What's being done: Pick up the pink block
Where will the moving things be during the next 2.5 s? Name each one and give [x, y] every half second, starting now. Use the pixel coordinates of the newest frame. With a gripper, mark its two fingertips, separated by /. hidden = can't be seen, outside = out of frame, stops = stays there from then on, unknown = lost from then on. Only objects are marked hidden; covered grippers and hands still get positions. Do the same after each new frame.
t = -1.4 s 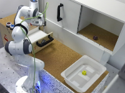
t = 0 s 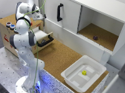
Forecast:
gripper: [36, 19]/[29, 20] [34, 18]/[28, 20] [34, 20]/[28, 22] [34, 21]/[28, 23] [33, 21]/[29, 22] [32, 20]/[30, 21]

